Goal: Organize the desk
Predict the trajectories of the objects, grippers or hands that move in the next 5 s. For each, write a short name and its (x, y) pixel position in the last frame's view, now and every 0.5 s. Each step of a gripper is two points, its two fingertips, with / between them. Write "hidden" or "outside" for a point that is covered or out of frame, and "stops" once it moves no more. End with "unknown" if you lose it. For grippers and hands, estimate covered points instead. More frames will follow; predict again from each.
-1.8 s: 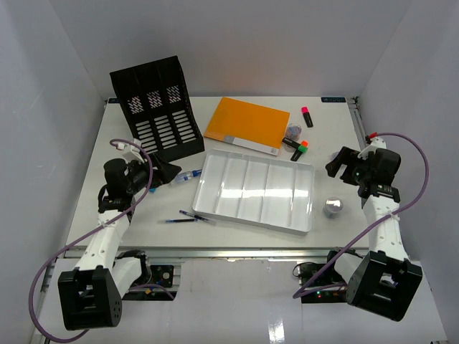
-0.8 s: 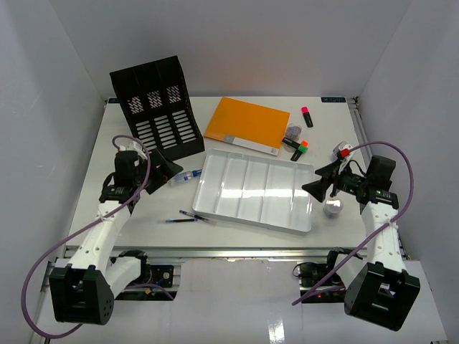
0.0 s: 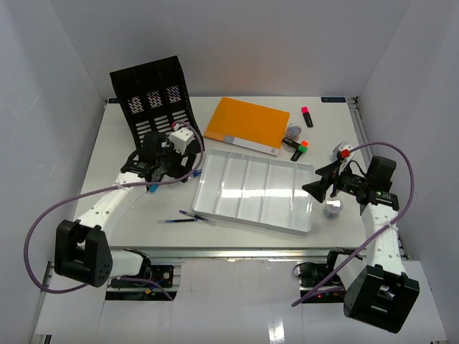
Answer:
clear spray bottle with blue cap: (186, 176) (186, 177) (185, 177) (182, 177) (183, 174) (196, 167) (204, 177) (212, 185) (214, 185) stops
robot's left gripper: (172, 160)/(191, 171) (179, 165)/(194, 179) (182, 171)/(193, 182) (182, 174)/(188, 179) (176, 169)/(183, 173) (199, 168)/(206, 169) (205, 175)/(211, 175) (203, 171)/(217, 172) (177, 168)/(195, 165) (151, 179)/(172, 173) (147, 174)/(164, 175)

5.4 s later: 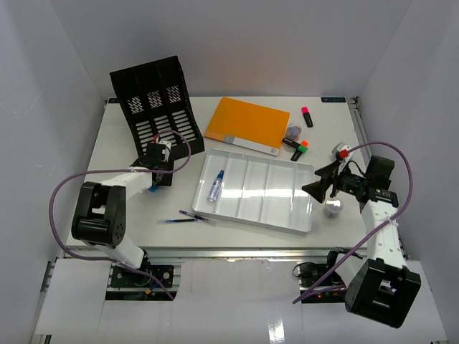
blue-capped highlighter: (158, 181) (163, 180) (190, 182) (224, 183) (235, 187) (237, 191) stops
green-capped highlighter: (295, 145) (295, 145) (295, 145) (295, 145) (295, 145) (295, 145) (295, 145) (295, 145) (295, 145) (295, 145) (282, 149)
robot's left gripper: (151, 179)/(166, 181) (160, 182)/(167, 183) (184, 169)/(189, 169) (226, 183)/(231, 183) (228, 184)/(240, 184) (223, 160)/(239, 170) (208, 154)/(226, 168) (206, 153)/(224, 167) (205, 153)/(223, 167) (205, 153)/(223, 167) (201, 151)/(220, 164)
robot's right gripper: (302, 186)/(314, 172) (302, 186)/(314, 172) (302, 187)/(314, 172) (302, 187)/(314, 173) (303, 187)/(316, 173) (292, 163)/(304, 148) (294, 152)/(306, 140) (294, 153)/(302, 143) (295, 152)/(301, 145) stops

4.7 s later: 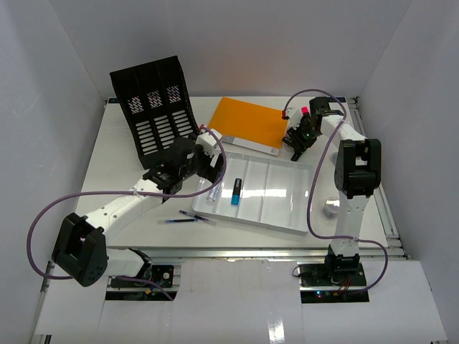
green-capped highlighter: (295, 145) (274, 151) (252, 176) hidden hidden (230, 176) stops
robot's left gripper: (205, 153)/(223, 167) (196, 148)/(217, 161) (166, 141)/(191, 145) (145, 138)/(173, 137) (151, 137)/(178, 139) (161, 138)/(187, 143) (166, 141)/(191, 146) (167, 141)/(193, 147) stops
robot's right gripper: (296, 150)/(299, 146) (295, 144)/(299, 139) (253, 176)/(252, 169) (241, 180)/(236, 175) (244, 181)/(233, 166) (277, 133)/(286, 122) (297, 149)/(310, 150) (294, 156)/(307, 159) (294, 149)/(307, 152) (298, 147)/(310, 149) (293, 148)/(308, 150)

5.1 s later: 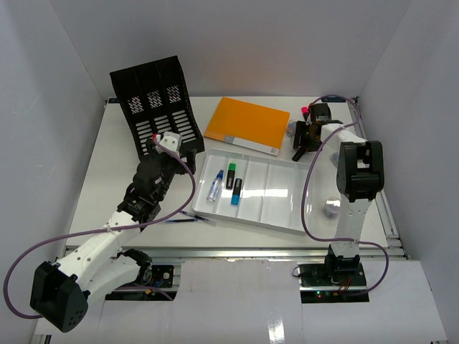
orange-capped highlighter: (301, 151) (303, 151) (312, 150) (318, 143) (299, 140) (249, 169) (236, 174) (235, 177) (234, 180) stops
robot's right gripper: (295, 149)/(309, 151) (299, 150)/(309, 151) (310, 150)/(317, 151) (320, 139)/(326, 140) (279, 142)/(284, 142) (238, 167)/(242, 166) (230, 171)/(235, 171) (228, 172)/(237, 171) (273, 132)/(284, 127) (302, 117)/(317, 116) (306, 115)/(318, 115)

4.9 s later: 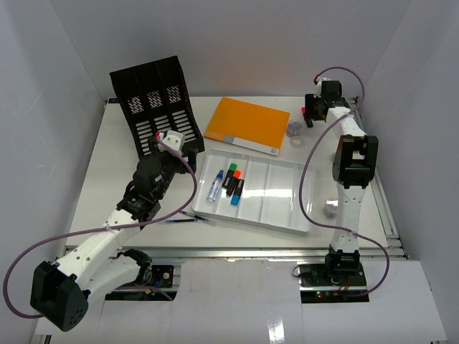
clear spray bottle with blue cap: (216, 186) (216, 186) (216, 186) (216, 186) (216, 186) (216, 186) (216, 186) (216, 186) (216, 186) (208, 184) (205, 183)
pink-capped highlighter: (307, 117) (307, 117) (309, 117) (317, 117) (268, 159) (253, 169) (250, 171) (244, 176) (228, 156) (220, 171) (218, 173)
robot's left gripper: (172, 140)/(197, 149) (173, 141)/(198, 150) (176, 142)/(200, 151) (198, 149)/(218, 159) (227, 164)/(238, 163) (244, 168)/(251, 163) (250, 164)/(252, 162) (250, 168)/(252, 167) (222, 154)/(225, 154) (219, 170)/(223, 170) (220, 173)/(224, 174)
robot's right gripper: (306, 117)/(319, 117) (305, 120)/(316, 120) (308, 119)/(313, 119) (314, 120)/(319, 120) (274, 157)/(278, 155) (255, 173)/(258, 168) (252, 174)/(255, 169) (249, 178)/(258, 164) (264, 184)/(273, 160) (282, 182)/(293, 163) (286, 184)/(298, 167)

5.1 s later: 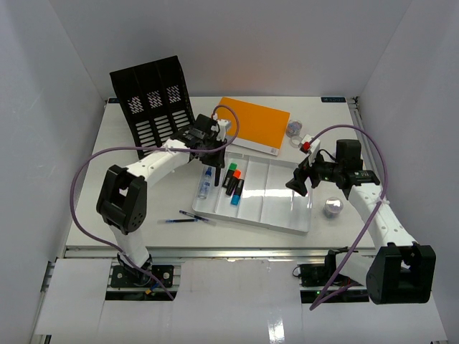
pink-capped highlighter: (218, 170) (226, 175) (225, 186) stops
clear jar of bluish clips: hidden hidden (341, 158) hidden (341, 158) (341, 158) (341, 158) (342, 158) (311, 162) (277, 168) (252, 171)
robot's left gripper: (220, 165)/(224, 166) (230, 169)/(234, 170) (224, 171)/(240, 178) (213, 158)/(232, 168) (207, 147)/(227, 158) (206, 147)/(227, 158) (206, 146)/(227, 157) (206, 146)/(227, 157) (205, 146)/(226, 157) (194, 145)/(216, 155) (193, 144)/(215, 154)
robot's right gripper: (286, 184)/(298, 166) (287, 183)/(299, 166) (288, 182)/(301, 166) (303, 167)/(322, 157) (327, 153)/(350, 151) (331, 153)/(353, 150) (333, 157)/(351, 154) (335, 159)/(348, 157) (319, 139)/(332, 135) (252, 163)/(257, 153) (254, 176)/(258, 165)

